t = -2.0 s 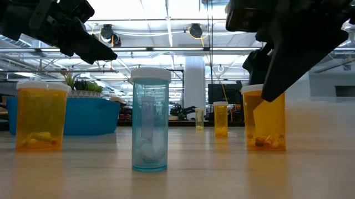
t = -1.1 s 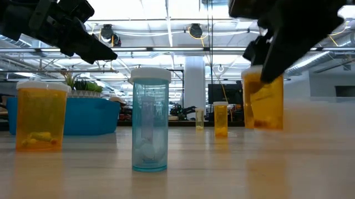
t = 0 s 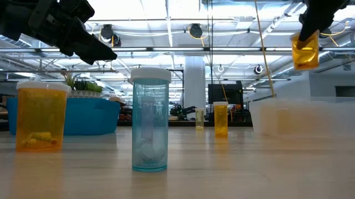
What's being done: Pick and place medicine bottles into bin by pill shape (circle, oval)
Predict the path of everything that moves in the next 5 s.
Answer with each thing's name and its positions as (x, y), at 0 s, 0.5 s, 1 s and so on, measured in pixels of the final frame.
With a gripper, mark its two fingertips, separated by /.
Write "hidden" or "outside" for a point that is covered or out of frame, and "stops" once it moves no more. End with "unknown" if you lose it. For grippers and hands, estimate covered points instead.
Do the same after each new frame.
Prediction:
amber pill bottle with white cap: (305, 50) (317, 62) (316, 77) (319, 90) (328, 97) (333, 105) (335, 114) stops
robot's left gripper: (117, 56)/(112, 51) (117, 55)/(112, 51) (117, 55)/(112, 51) (117, 55)/(112, 51) (117, 55)/(112, 51) (117, 55)/(112, 51) (117, 55)/(112, 51) (109, 47)/(102, 40) (69, 14)/(49, 0) outside (21, 139)/outside
robot's right gripper: (300, 40)/(299, 47) (305, 49)/(308, 52) (309, 79)/(315, 80) (310, 71)/(315, 75) (323, 84)/(327, 87) (324, 94)/(329, 96) (318, 83)/(323, 89) (265, 19)/(260, 38) (274, 19)/(264, 38) (283, 12)/(271, 34) (280, 7)/(268, 30)

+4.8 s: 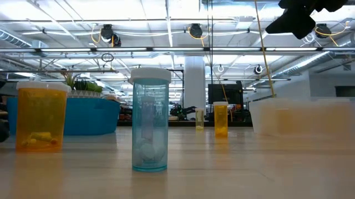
amber pill bottle with yellow capsules: (41, 116) (41, 116) (41, 116) (53, 93) (66, 68) (69, 72) (72, 76) (78, 76) (82, 71) (84, 69) (146, 48)
robot's left gripper: (4, 142)/outside (41, 147)/(1, 161) (61, 155)/(36, 172) (61, 140)/(44, 150) (83, 93)/(71, 92) (79, 102)/(66, 102) (83, 103)/(71, 103) (91, 100)/(80, 100) (93, 96)/(82, 96) (95, 93)/(84, 93) (96, 89)/(76, 83)
robot's right gripper: (280, 6)/(268, 30) (281, 6)/(269, 29) (281, 6)/(268, 29) (252, 4)/(246, 30) outside/(133, 12) (63, 4)/(91, 26) (59, 19)/(86, 43) (64, 43)/(88, 58) (71, 54)/(91, 63) (74, 54)/(88, 61) (104, 21)/(113, 34)

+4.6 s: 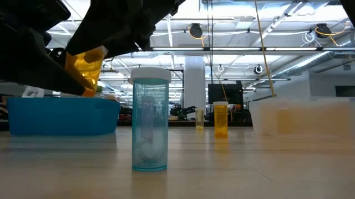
amber pill bottle with yellow capsules: (84, 69) (155, 45) (227, 21) (286, 9) (293, 45) (301, 80) (305, 104) (306, 109) (306, 115) (307, 118) (307, 118)
robot's left gripper: (96, 93)/(84, 92) (95, 89)/(75, 82) (94, 88)/(75, 77) (95, 85)/(76, 73) (96, 83)/(78, 69) (100, 81)/(84, 68) (107, 83)/(96, 72) (112, 71)/(100, 56) (141, 66)/(135, 50) (157, 56)/(153, 37) (149, 95)/(138, 95)
robot's right gripper: (75, 53)/(89, 60) (115, 13)/(122, 28) outside/(218, 5) (284, 1)/(277, 8) (286, 54)/(283, 60) (293, 79)/(290, 82) (298, 93)/(294, 95) (299, 90)/(294, 93) (300, 57)/(289, 67) (312, 45)/(297, 58) (310, 47)/(297, 59)

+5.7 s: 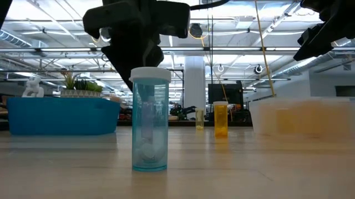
pink pill bottle: (148, 118) (147, 118) (144, 116) (128, 100) (104, 37) (86, 56) (70, 78) (61, 102) hidden hidden hidden
robot's left gripper: (152, 102)/(145, 103) (151, 106)/(144, 108) (149, 106)/(144, 107) (134, 85)/(128, 84) (107, 31)/(103, 28) (95, 33)/(93, 31) (70, 71)/(68, 71) (62, 97)/(61, 98) (63, 103)/(62, 104) (67, 97)/(66, 99) (106, 57)/(107, 54)
robot's right gripper: (310, 45)/(296, 57) (310, 45)/(296, 57) (310, 45)/(296, 57) (310, 46)/(296, 58) (310, 45)/(296, 57) (310, 45)/(296, 57) (307, 37)/(292, 51) (305, 34)/(291, 49) stops

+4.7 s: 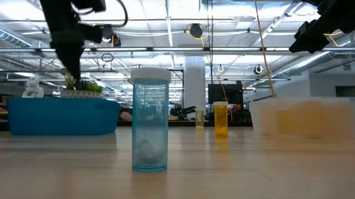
blue pill bottle with white cap: (150, 119) (150, 119) (150, 119) (150, 119) (150, 119) (150, 119) (150, 119) (150, 119) (150, 119) (151, 115) (139, 71)
robot's left gripper: (80, 81)/(80, 81) (118, 51)/(120, 47) (133, 35)/(130, 22) outside outside (162, 39)/(138, 3) (168, 70)/(146, 48) (168, 89)/(147, 77) (171, 98)/(154, 97) (168, 102)/(159, 103) (156, 65)/(146, 59)
robot's right gripper: (306, 34)/(291, 49) (305, 34)/(291, 49) (306, 40)/(291, 52) (312, 20)/(292, 38) (314, 27)/(294, 44) (319, 26)/(296, 43) stops

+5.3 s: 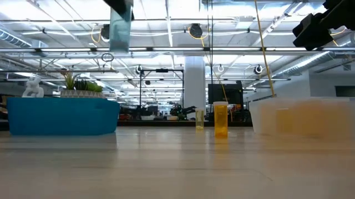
blue pill bottle with white cap: (120, 25) (105, 35) (90, 81) hidden hidden hidden hidden hidden hidden hidden hidden
robot's left gripper: (132, 22)/(126, 16) (113, 25)/(111, 24) (92, 78)/(93, 79) (88, 102)/(90, 104) (87, 109)/(89, 111) (87, 108)/(89, 111) (88, 106)/(91, 110) (99, 87)/(102, 90) (118, 58)/(120, 57) (129, 34)/(129, 29) (129, 33)/(128, 28)
robot's right gripper: (319, 26)/(296, 43) (319, 26)/(296, 42) (312, 28)/(291, 43) (312, 28)/(291, 43) (312, 28)/(291, 44) (312, 28)/(291, 44) (312, 28)/(292, 44) (312, 28)/(292, 44) (318, 34)/(298, 52) outside/(318, 27) outside

